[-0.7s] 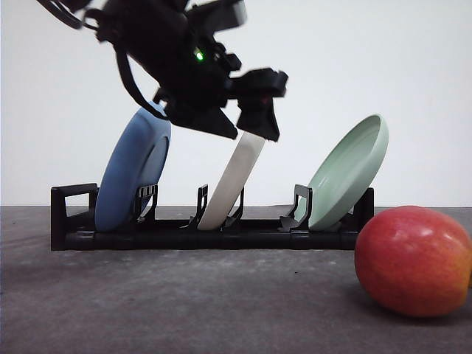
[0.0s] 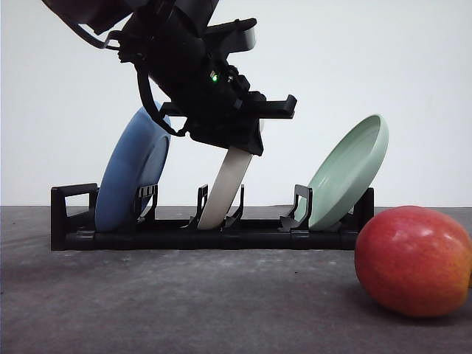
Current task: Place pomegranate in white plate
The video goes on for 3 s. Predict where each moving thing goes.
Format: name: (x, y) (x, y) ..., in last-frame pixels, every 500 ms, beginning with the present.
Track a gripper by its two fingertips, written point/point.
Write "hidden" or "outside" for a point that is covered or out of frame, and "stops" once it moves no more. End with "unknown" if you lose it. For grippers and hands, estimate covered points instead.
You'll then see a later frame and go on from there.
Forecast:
white plate: (231, 173) (227, 123) (224, 73) (186, 78) (124, 119) (172, 184) (208, 263)
robot's left gripper: (260, 154)/(263, 155) (258, 132)/(258, 132) (247, 36)/(247, 36) outside (138, 59)/(138, 59) (145, 236)/(145, 237) (177, 277)/(167, 308)

